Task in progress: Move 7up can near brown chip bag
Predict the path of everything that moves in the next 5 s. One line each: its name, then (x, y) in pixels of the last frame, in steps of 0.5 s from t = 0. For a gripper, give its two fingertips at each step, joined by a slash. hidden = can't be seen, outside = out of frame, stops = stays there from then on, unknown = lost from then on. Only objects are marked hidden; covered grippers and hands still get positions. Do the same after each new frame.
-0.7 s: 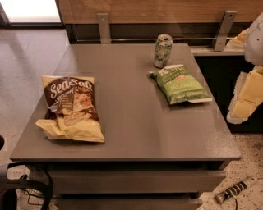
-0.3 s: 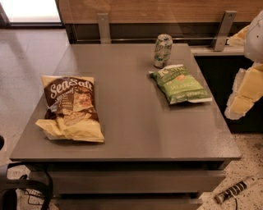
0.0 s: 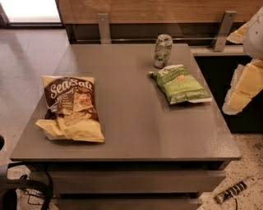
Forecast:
robot gripper with yellow fingers: (229, 111)/(228, 39) (213, 80)/(229, 19) (200, 60)/(227, 8) (191, 52)/(223, 6) (184, 51)/(216, 10) (176, 51)/(208, 14) (165, 53)/(197, 20) (154, 54)/(186, 26) (151, 56)/(183, 31) (151, 57)/(182, 35) (150, 55)/(176, 37)

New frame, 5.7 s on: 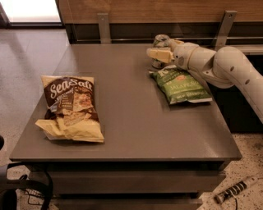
green and silver 7up can: (161, 52) (157, 52) (155, 53) (155, 50) (155, 42) (158, 43) (161, 43) (161, 49) (153, 67) (146, 82) (142, 89)
robot gripper with yellow fingers: (148, 52)/(168, 41) (149, 51)/(162, 42) (148, 50)/(159, 43) (147, 48)/(158, 40) (147, 40)/(159, 32) (149, 40)/(163, 31) (152, 41)/(167, 30) (152, 48)/(167, 36) (144, 67)/(159, 54) (137, 82)/(152, 68) (133, 91)/(148, 75)

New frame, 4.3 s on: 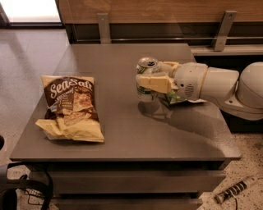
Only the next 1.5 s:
green and silver 7up can: (148, 80) (143, 87) (139, 94) (136, 98)
robot gripper with yellow fingers: (138, 80)/(154, 66) (134, 88)/(149, 73) (130, 96)/(145, 80) (127, 102)/(142, 85)

